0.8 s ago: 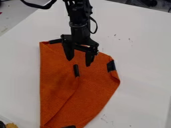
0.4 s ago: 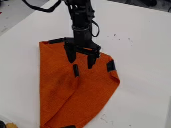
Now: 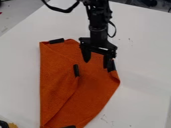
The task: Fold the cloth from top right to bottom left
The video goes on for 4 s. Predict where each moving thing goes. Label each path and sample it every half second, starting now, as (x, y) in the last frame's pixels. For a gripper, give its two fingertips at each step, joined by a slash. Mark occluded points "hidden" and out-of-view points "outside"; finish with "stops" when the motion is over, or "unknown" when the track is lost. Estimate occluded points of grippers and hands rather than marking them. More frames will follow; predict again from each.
orange cloth: (74, 81) (74, 81) (74, 81) (74, 81) (74, 81) (74, 81) (72, 84) (69, 87) (67, 90)
black robot gripper: (87, 63)/(105, 68) (100, 61)/(118, 67) (104, 61)/(122, 66) (108, 63)/(126, 69) (110, 65)/(119, 68) (111, 66)/(115, 67) (98, 67)/(103, 68) (81, 69)/(87, 70) (65, 71)/(72, 72)

